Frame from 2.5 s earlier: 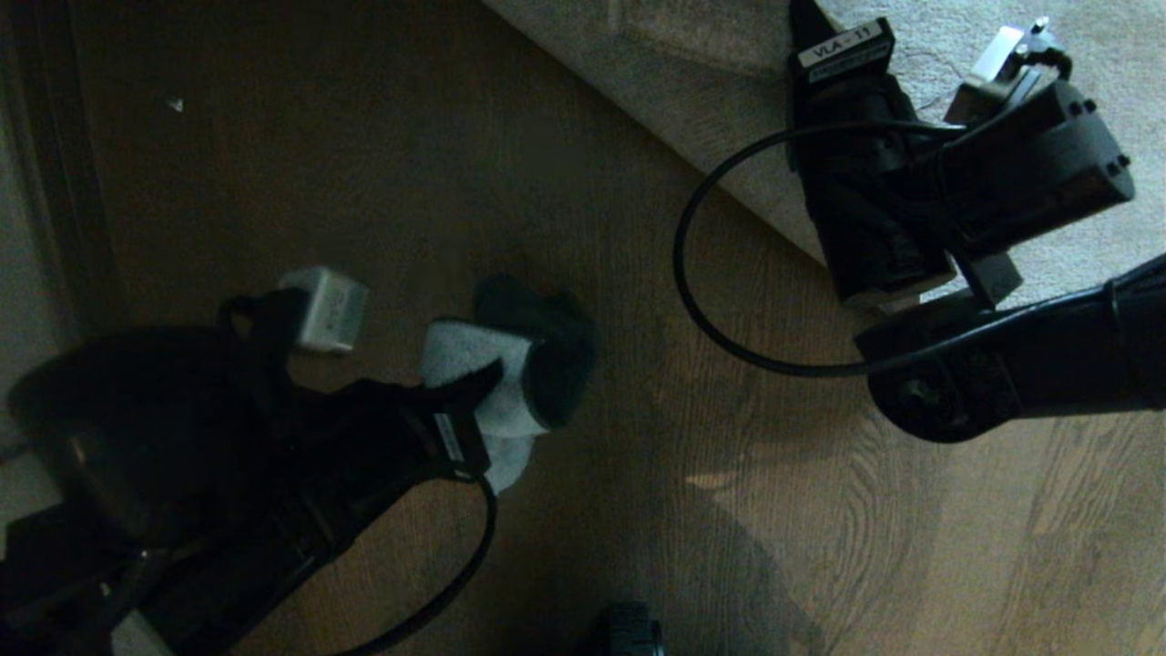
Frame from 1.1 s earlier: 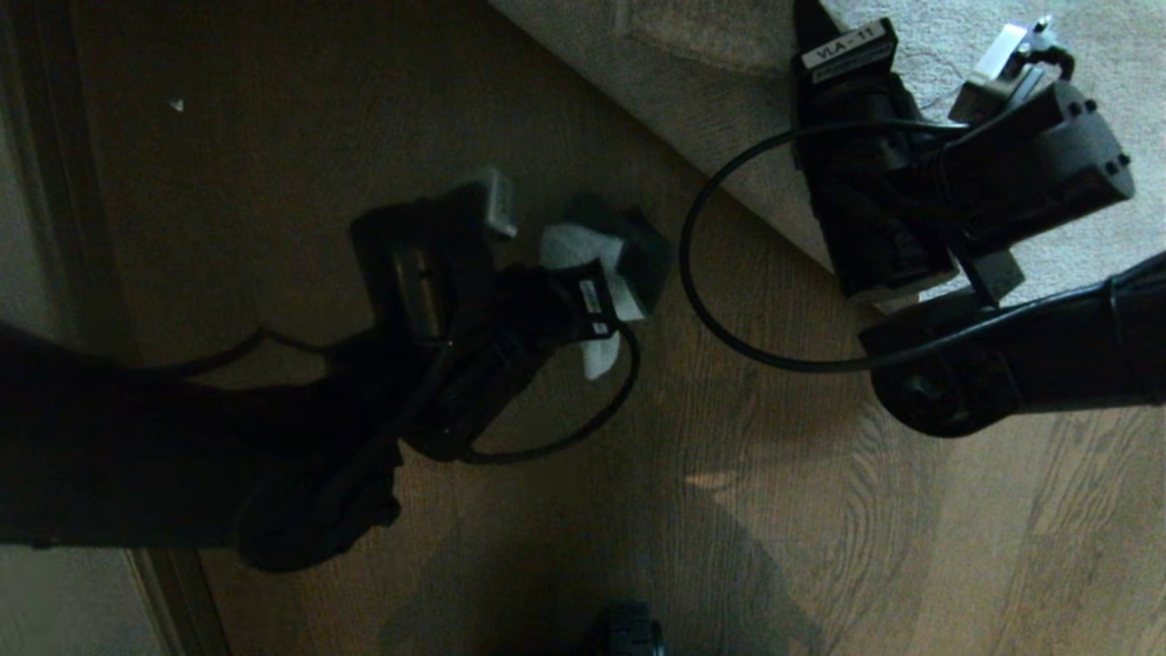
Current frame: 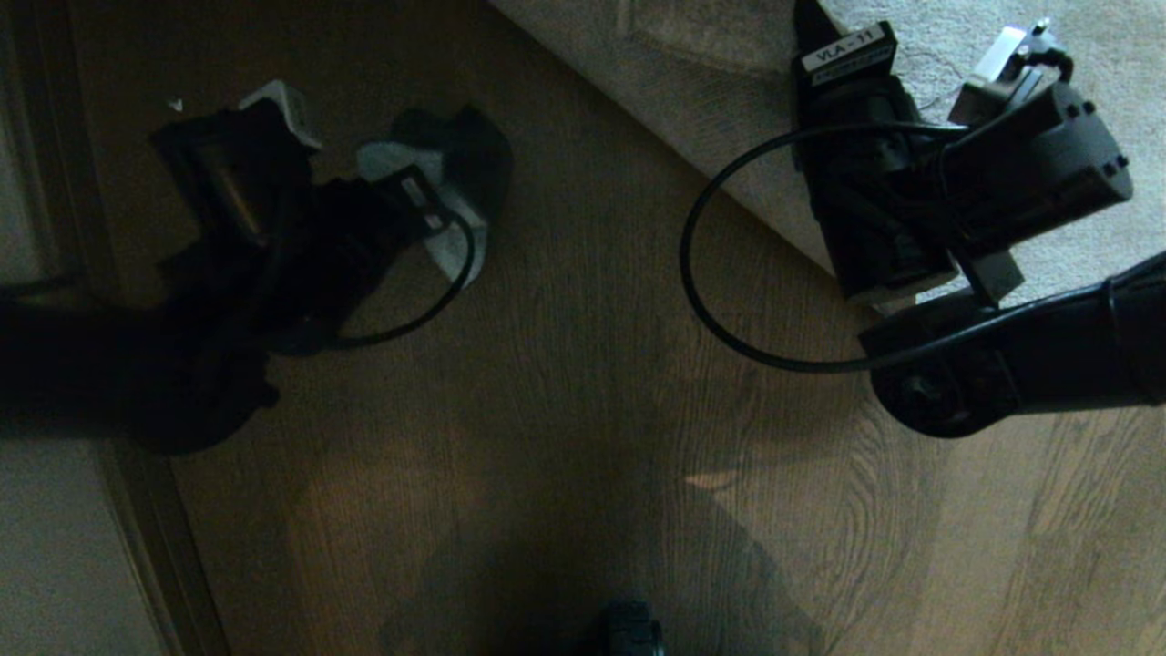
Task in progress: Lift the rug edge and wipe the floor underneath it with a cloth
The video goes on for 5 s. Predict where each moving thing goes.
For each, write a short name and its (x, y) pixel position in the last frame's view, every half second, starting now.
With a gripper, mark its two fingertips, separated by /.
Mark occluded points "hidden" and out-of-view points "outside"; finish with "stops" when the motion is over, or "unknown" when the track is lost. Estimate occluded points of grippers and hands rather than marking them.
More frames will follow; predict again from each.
green and grey cloth: (443, 182) (508, 340) (590, 414) (636, 360) (588, 262) (481, 216) (397, 241) (357, 411) (458, 407) (568, 371) (663, 330)
robot's left gripper: (428, 174)/(433, 172) (515, 373)/(521, 373) (588, 410)/(595, 411) (648, 351)/(655, 351) (586, 249)/(591, 248) (448, 195)/(453, 193) (374, 215)/(380, 213) (342, 398)/(347, 397) (439, 419)/(445, 419) (614, 348)/(621, 348) (682, 316)/(689, 316)
robot's right gripper: (816, 25)/(817, 39) (817, 24)/(818, 39) (813, 31)/(814, 45) (811, 43)/(812, 56) (816, 44)/(817, 57) (820, 39)/(821, 52) (831, 28)/(831, 42) (838, 17)/(838, 32) (844, 14)/(844, 29) (846, 11)/(846, 26) (855, 1)/(855, 17)

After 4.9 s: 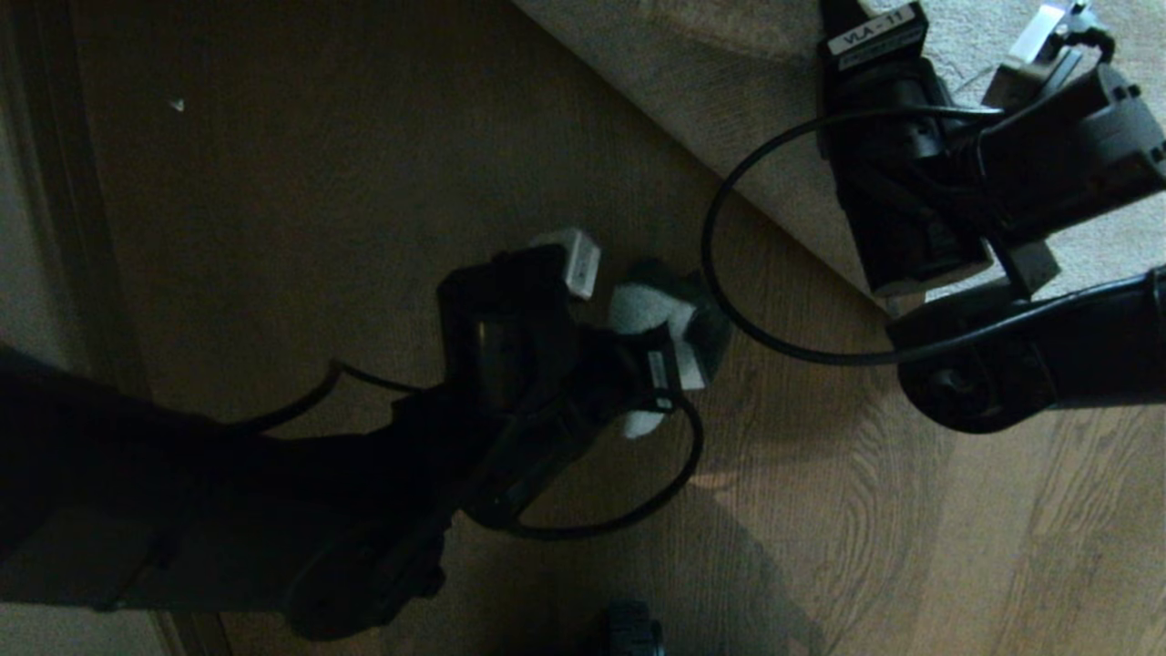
green and grey cloth: (663, 339) (658, 277) (604, 243) (528, 208) (463, 246) (398, 284) (333, 333) (270, 430) (219, 535) (184, 597) (244, 618)
robot's left gripper: (675, 326)/(682, 326) (669, 261)/(675, 259) (588, 234)/(593, 232) (501, 197)/(505, 195) (454, 185)/(459, 182) (395, 239)/(401, 237) (314, 314)/(320, 312) (257, 426)/(263, 424) (191, 525)/(198, 523) (134, 624)/(143, 624) outside

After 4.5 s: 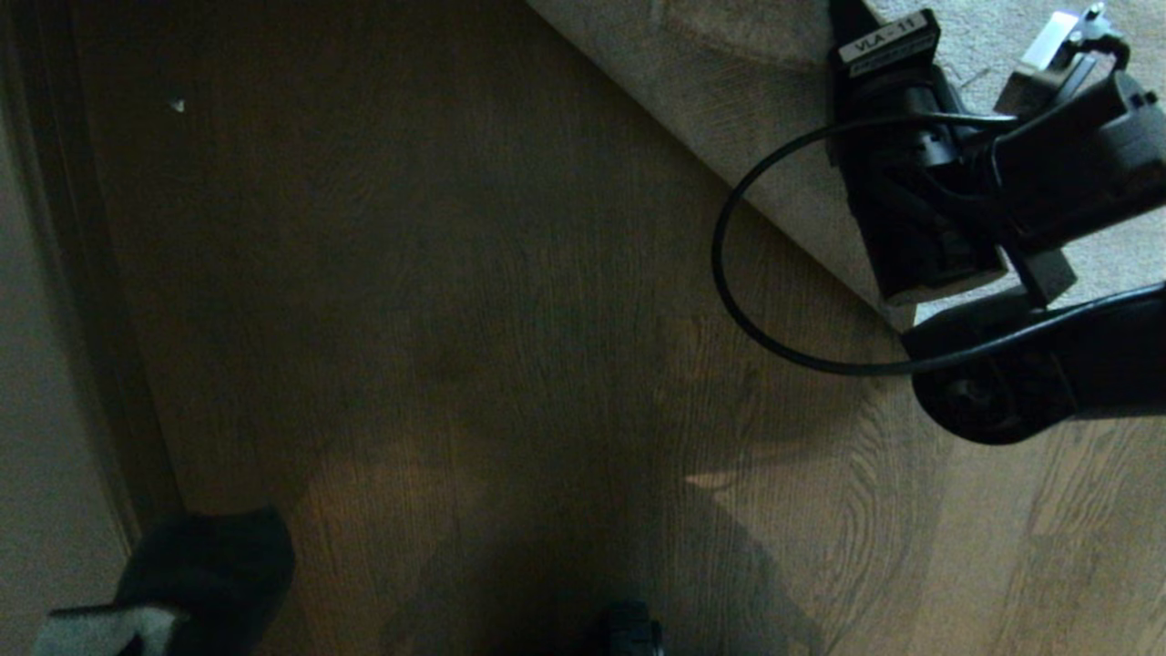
green and grey cloth: (182, 601) (244, 618) (241, 619) (218, 611) (183, 601) (167, 597) (150, 592) stops
light grey rug: (906, 140) (906, 140) (906, 140) (905, 141) (898, 143) (885, 145) (871, 147) (855, 151) (837, 156) (820, 161) (815, 164)
robot's left gripper: (131, 631)/(139, 631) outside outside outside outside outside stops
robot's right gripper: (853, 17)/(853, 31) (852, 17)/(853, 32) (857, 14)/(857, 29) (857, 18)/(857, 33) (841, 34)/(842, 49) (802, 37)/(802, 53) (751, 69)/(752, 85) (686, 132)/(689, 144) (657, 193)/(661, 203) (653, 189)/(656, 200) (642, 190)/(658, 240)

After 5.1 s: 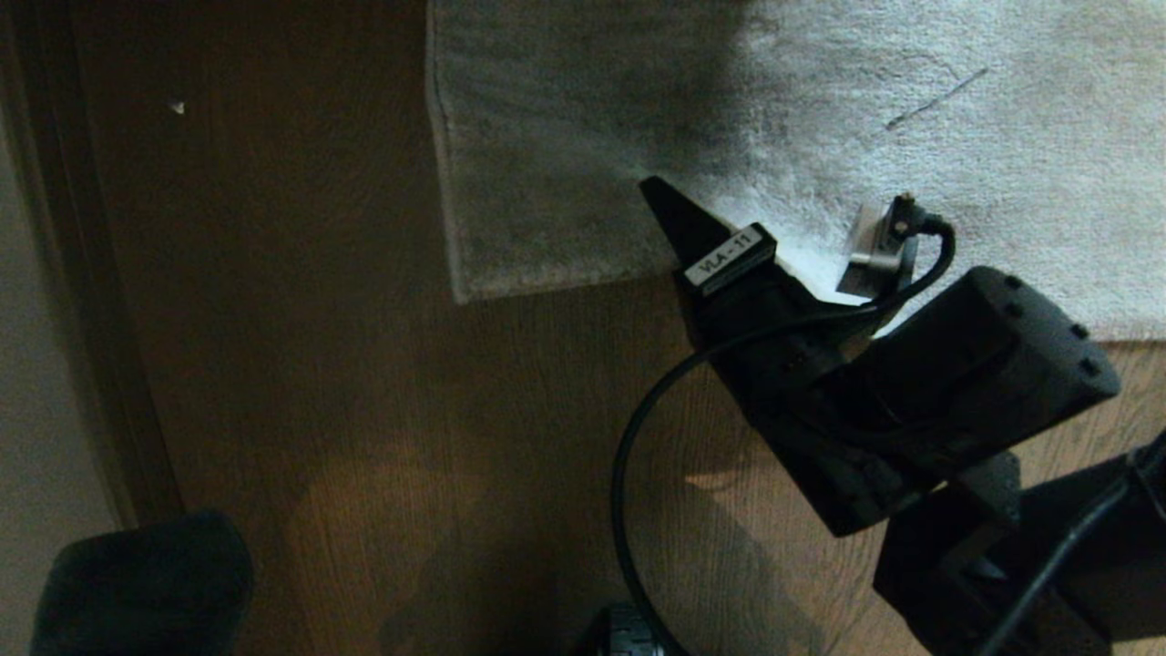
robot's right gripper: (636, 200)/(655, 253) (545, 295)/(589, 352) (495, 363)/(557, 408) (585, 347)/(640, 394) (669, 346)/(692, 368) (697, 379)/(698, 380) (687, 347)/(688, 348) (681, 336)/(682, 337) (672, 335)/(673, 336) (670, 342)/(671, 343) (669, 345)/(670, 346)

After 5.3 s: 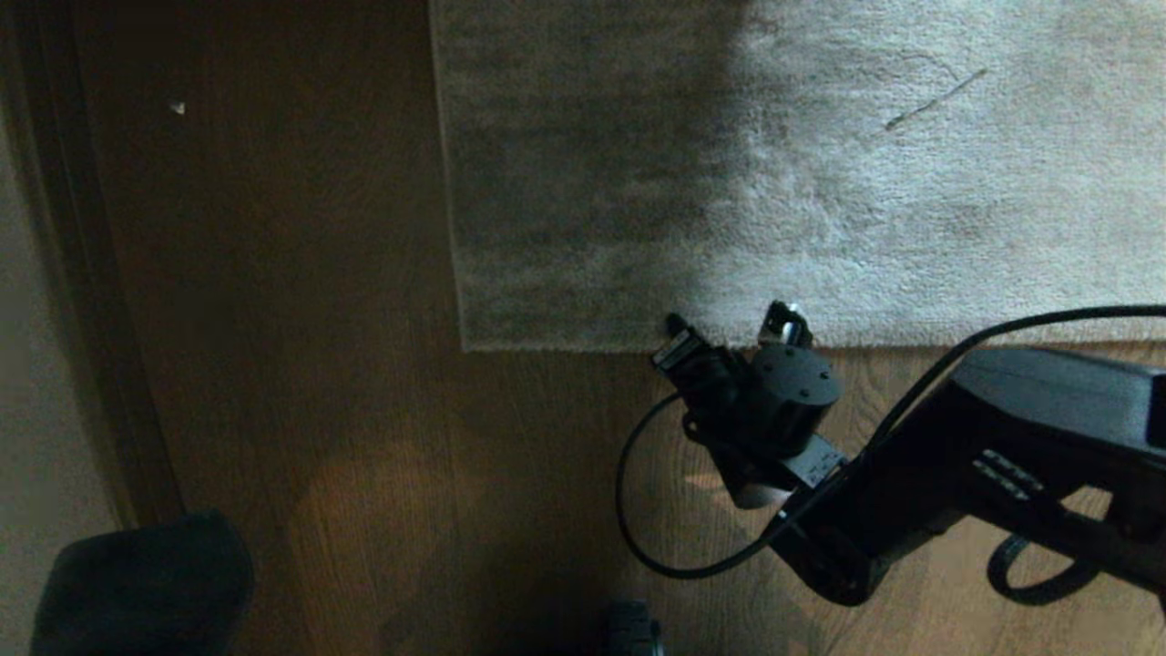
robot's right gripper: (670, 331)/(671, 332) (669, 327)/(671, 328) (658, 349)/(660, 350) (657, 355)/(658, 356) (689, 325)/(690, 326) (833, 361)/(835, 361) (1025, 394)/(1027, 395) (1105, 393)/(1107, 394) (1134, 386)/(1136, 387) outside outside

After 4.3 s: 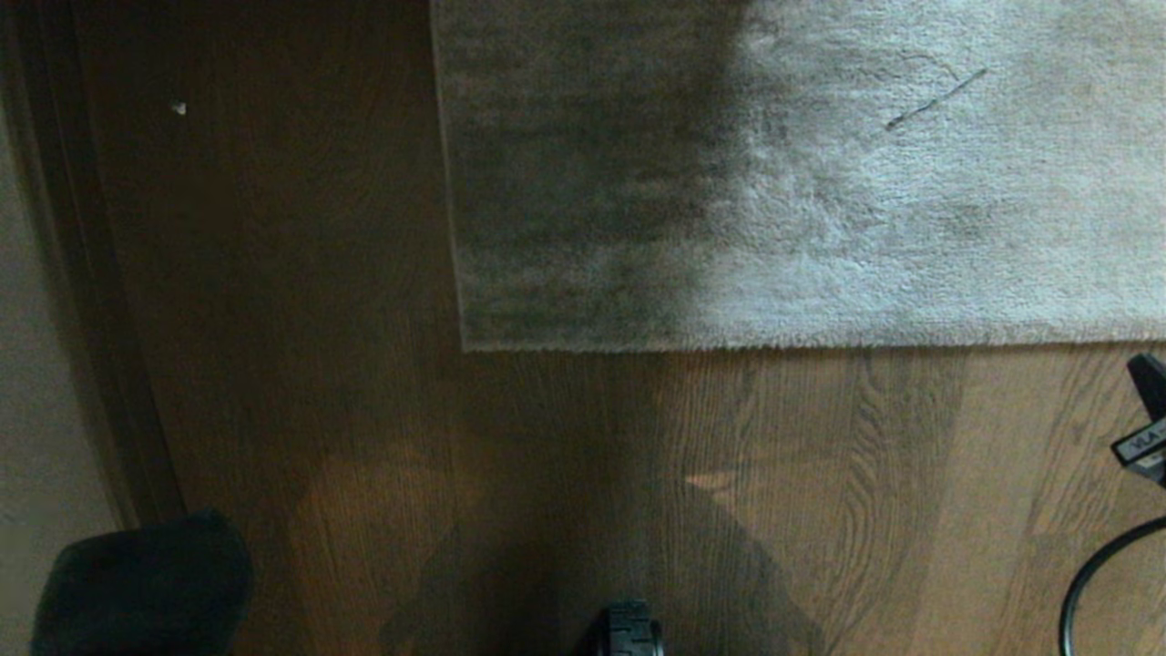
robot's right gripper: (1142, 384)/(1144, 385) outside outside outside outside outside outside outside outside outside outside

